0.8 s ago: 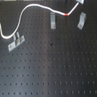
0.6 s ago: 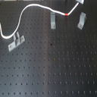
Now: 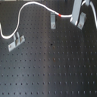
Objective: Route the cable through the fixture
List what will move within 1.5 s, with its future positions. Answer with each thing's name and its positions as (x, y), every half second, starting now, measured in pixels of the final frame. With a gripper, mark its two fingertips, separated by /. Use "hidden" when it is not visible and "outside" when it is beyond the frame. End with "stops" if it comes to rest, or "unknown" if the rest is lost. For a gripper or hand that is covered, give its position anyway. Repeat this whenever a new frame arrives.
white cable with red tape: (47, 8) (45, 8) (44, 7) (42, 7)
robot gripper: (87, 5)/(88, 3) (80, 14)/(81, 12) (77, 16)/(78, 14) (73, 18)/(74, 16)

